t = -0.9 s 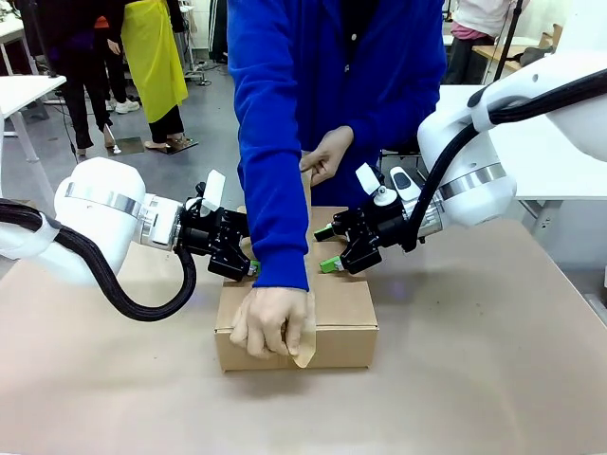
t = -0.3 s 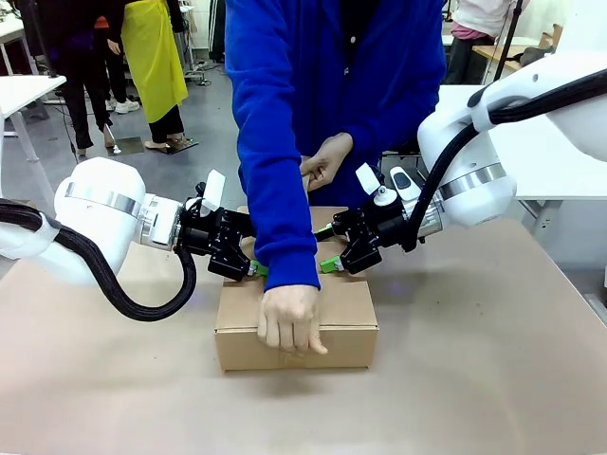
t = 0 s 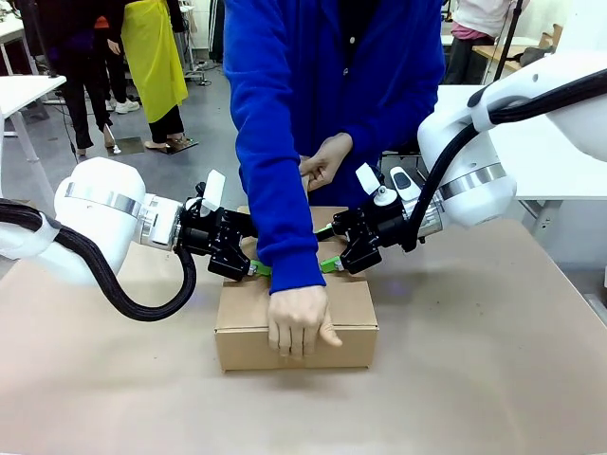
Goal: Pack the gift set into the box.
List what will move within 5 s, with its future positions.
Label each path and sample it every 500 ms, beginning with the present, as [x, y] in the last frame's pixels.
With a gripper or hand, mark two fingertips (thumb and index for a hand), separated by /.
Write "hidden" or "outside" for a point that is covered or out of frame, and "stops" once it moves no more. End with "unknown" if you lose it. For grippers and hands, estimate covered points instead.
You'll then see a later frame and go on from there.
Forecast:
brown tape roll: [296, 173] [295, 172] [295, 171] [298, 177] [301, 182] [311, 186] [326, 187] [341, 188] hidden hidden hidden
hand on the left: [340, 344]/[309, 355] [341, 317]/[315, 367] [332, 254]/[311, 309] [331, 233]/[310, 285] [330, 211]/[310, 262] [324, 204]/[306, 245] [314, 206]/[299, 233] [304, 207]/[293, 221] [291, 204]/[282, 212] outside outside
hand on the right: [297, 173]/[303, 183] [295, 172]/[303, 181] [295, 173]/[302, 182] [300, 175]/[306, 186] [305, 176]/[310, 189] [313, 179]/[315, 189] [322, 182]/[320, 185] [331, 185]/[326, 182] outside outside outside
robot's left gripper: [271, 272]/[275, 238] [271, 272]/[275, 238] [271, 272]/[275, 238] [271, 272]/[275, 239] [271, 272]/[275, 239] [271, 272]/[275, 239] [271, 272]/[275, 239] [271, 272]/[275, 239] [271, 272]/[275, 239] [270, 271]/[274, 237] [177, 224]/[184, 182]
robot's right gripper: [316, 240]/[321, 267] [316, 240]/[321, 267] [316, 240]/[321, 267] [316, 240]/[321, 267] [316, 240]/[321, 267] [316, 240]/[321, 267] [316, 240]/[321, 267] [316, 240]/[321, 267] [316, 240]/[321, 267] [316, 239]/[321, 266] [399, 188]/[406, 221]

